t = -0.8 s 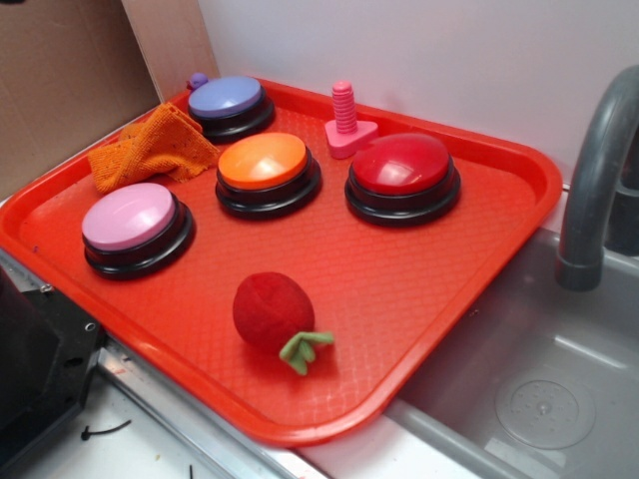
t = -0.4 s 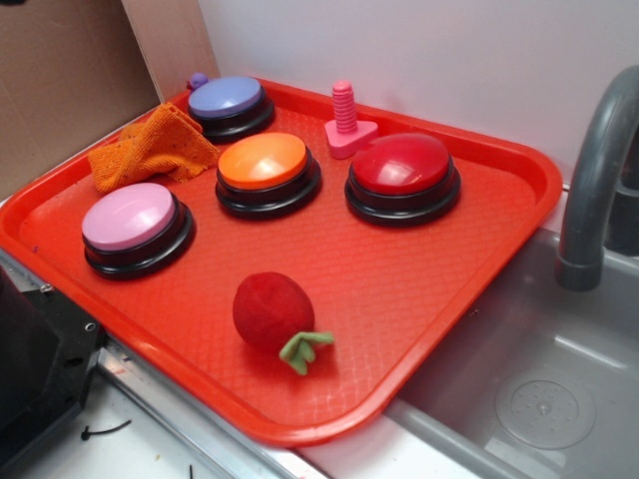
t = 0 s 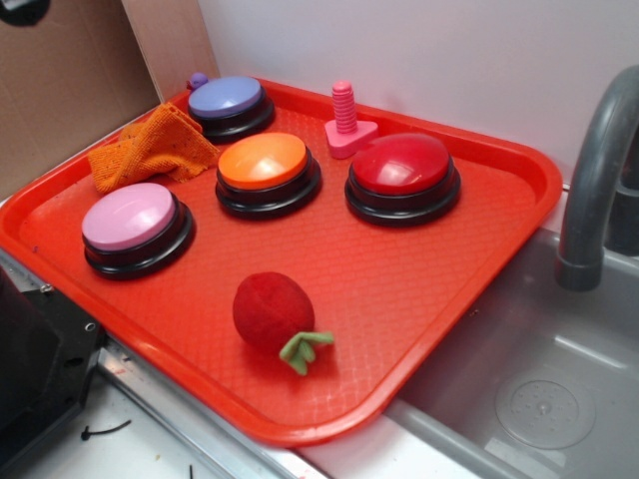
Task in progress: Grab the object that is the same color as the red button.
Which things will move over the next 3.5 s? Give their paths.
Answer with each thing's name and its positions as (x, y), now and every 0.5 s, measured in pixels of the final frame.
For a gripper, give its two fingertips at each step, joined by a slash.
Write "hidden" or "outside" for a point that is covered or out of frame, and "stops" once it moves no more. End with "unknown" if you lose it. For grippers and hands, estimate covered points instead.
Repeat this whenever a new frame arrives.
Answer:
red plush strawberry: (279, 317) (279, 317) (279, 317) (279, 317) (278, 318) (280, 320) (296, 326) (255, 217)
robot's right gripper: outside/(44, 16) (120, 6)/(93, 52) (227, 52)/(150, 118) (280, 146)/(175, 192) (304, 244)/(210, 291) (317, 303)/(243, 357) (314, 326)/(261, 368) (254, 203)/(228, 241)

